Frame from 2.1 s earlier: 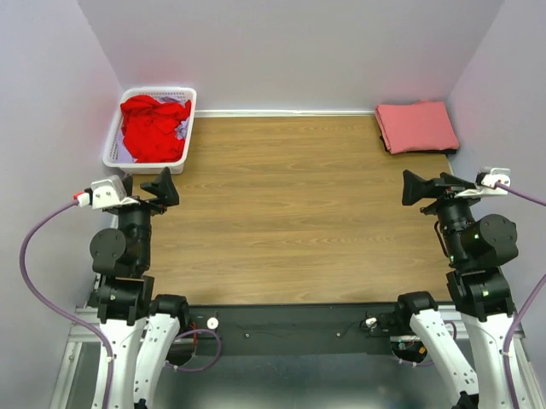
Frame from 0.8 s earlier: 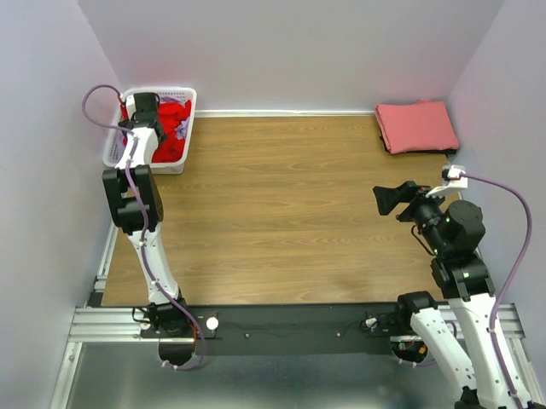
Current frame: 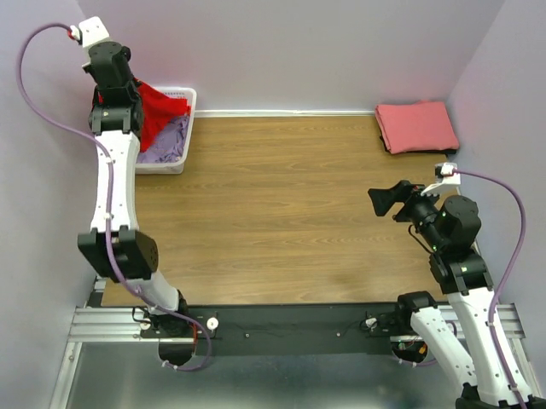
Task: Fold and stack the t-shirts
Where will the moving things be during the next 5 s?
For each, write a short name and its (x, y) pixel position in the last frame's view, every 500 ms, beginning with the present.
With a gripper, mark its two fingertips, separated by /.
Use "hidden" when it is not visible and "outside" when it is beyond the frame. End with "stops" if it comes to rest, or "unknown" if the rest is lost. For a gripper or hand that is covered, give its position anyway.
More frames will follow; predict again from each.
red t-shirt: (145, 111) (268, 115) (315, 187) (311, 209) (311, 210) (311, 207) (312, 203) stops
robot's left gripper: (115, 74)/(115, 74) (259, 56)/(259, 56) (235, 132)/(260, 140) (229, 212)/(248, 211) (228, 245)/(246, 241) (230, 234)/(246, 230) (227, 194)/(237, 192) (213, 181)/(232, 178) (204, 195)/(224, 191) (201, 201)/(221, 197) (201, 203)/(221, 199)
robot's right gripper: (371, 189)/(396, 190) (375, 184)/(401, 184) (383, 184)/(412, 181) (356, 200)/(379, 204) (356, 226)/(377, 234) (355, 227)/(373, 235) (374, 195)/(390, 205) (349, 215)/(365, 219) (325, 243)/(341, 241) (332, 243)/(340, 241) (321, 257)/(321, 257)

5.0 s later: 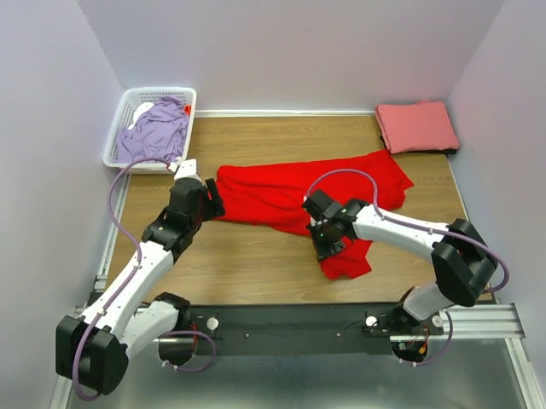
red t-shirt: (316, 201) (315, 204) (314, 204) (312, 205) (312, 205) (307, 205) stops
robot's left gripper: (202, 204)/(221, 200) (203, 210)/(222, 205) (196, 222)/(214, 214) (208, 216)/(217, 212) (214, 190)/(214, 190) (176, 206)/(197, 201) (187, 220)/(206, 214) (189, 221)/(205, 216) (183, 215)/(200, 210) (187, 221)/(202, 216) (195, 217)/(195, 217)
robot's right gripper: (319, 260)/(319, 260) (308, 263)/(315, 261) (346, 233)/(360, 238) (360, 222)/(373, 230) (360, 222)/(373, 229) (361, 222)/(375, 229) stops

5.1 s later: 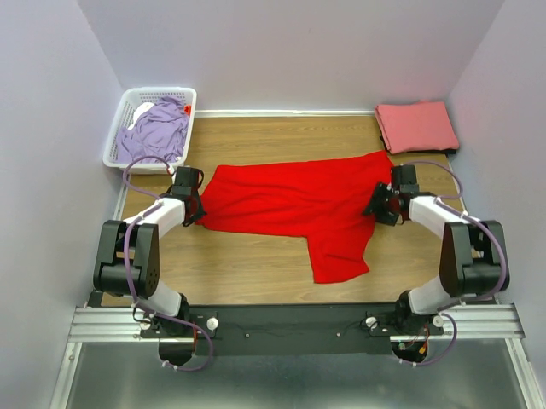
red t-shirt: (305, 206) (305, 193) (307, 193) (306, 188) (305, 186) (305, 186) (305, 186) (305, 186) (305, 186) (304, 182) (285, 154)
robot's left gripper: (195, 217)/(195, 217) (197, 213)/(197, 213) (198, 208)/(198, 208) (197, 207)/(197, 207) (195, 205)/(195, 205) (195, 205)/(195, 205) (195, 205)/(195, 205) (195, 205)/(195, 205) (195, 204)/(195, 204) (197, 203)/(197, 203) (182, 114)/(182, 114)
robot's right gripper: (364, 213)/(377, 220) (363, 180)/(376, 186) (365, 211)/(369, 213) (357, 199)/(359, 200) (371, 199)/(381, 203) (372, 236)/(384, 241) (370, 237)/(383, 241) (370, 228)/(383, 232) (369, 229)/(380, 233) (370, 227)/(370, 227) (398, 121)/(398, 121)

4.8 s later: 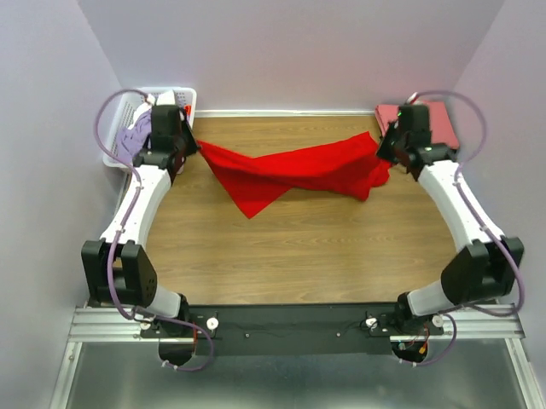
red t-shirt: (299, 170) (283, 162) (290, 207) (279, 252) (279, 257) (278, 254) (275, 262) (274, 265) stops
robot's left gripper: (192, 141)/(192, 141) (98, 107)/(98, 107) (110, 93)/(110, 93) (203, 165)/(203, 165) (212, 157)/(212, 157) (208, 154)/(208, 154) (200, 165)/(200, 165) (196, 175)/(196, 175) (195, 182)/(195, 182) (194, 188)/(194, 188) (189, 189)/(194, 189)
robot's right gripper: (379, 151)/(379, 151) (490, 107)/(490, 107) (528, 84)/(528, 84) (388, 166)/(388, 166) (380, 164)/(380, 164) (376, 178)/(376, 178) (368, 216)/(368, 216) (362, 232)/(362, 232) (360, 258)/(360, 258) (360, 271)/(360, 271) (354, 266)/(361, 270)

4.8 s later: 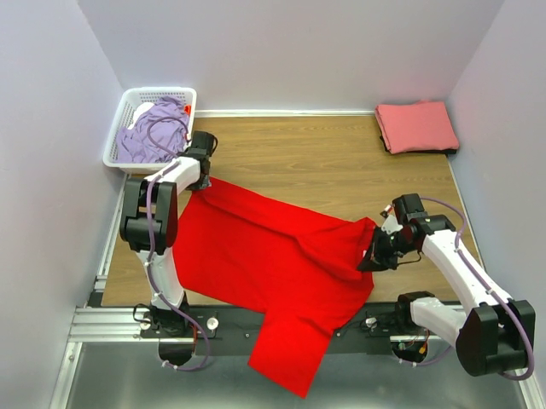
robot's left gripper: (193, 189)/(193, 189) (187, 186)/(198, 185) (188, 205)/(196, 203) (183, 212)/(186, 211) (182, 208)/(183, 208) (182, 207)/(182, 206) (181, 206)/(182, 206) (184, 200)/(185, 200) (190, 206)/(190, 206) stops
robot's right gripper: (358, 269)/(358, 269) (359, 240)/(370, 245) (356, 240)/(366, 245) (353, 247)/(359, 251) (352, 248)/(355, 250) (353, 250)/(353, 250) (360, 242)/(360, 242) (361, 246)/(361, 246) (362, 243)/(362, 243) (367, 243)/(367, 243) (372, 242)/(372, 242)

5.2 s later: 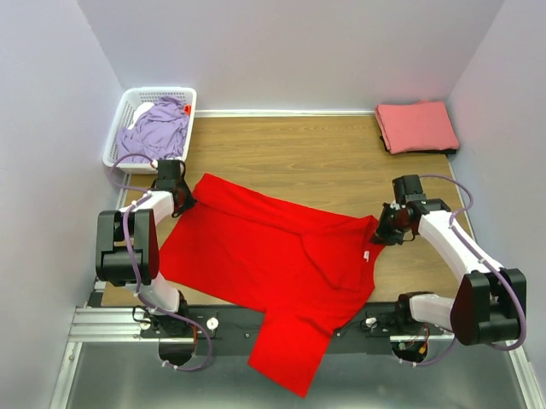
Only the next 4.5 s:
robot's left gripper: (190, 205)/(190, 205) (182, 193)/(194, 188) (186, 200)/(195, 196) (191, 197)/(191, 197) (187, 195)/(187, 195) (186, 207)/(187, 207) (192, 183)/(200, 180) (212, 190)/(217, 188) stops
robot's right gripper: (371, 240)/(374, 242) (368, 225)/(375, 229) (364, 221)/(371, 227) (363, 226)/(370, 231) (362, 228)/(369, 234) (363, 228)/(370, 233) (366, 222)/(373, 227) (366, 218)/(367, 220) (377, 218)/(377, 218) (375, 233)/(375, 233)

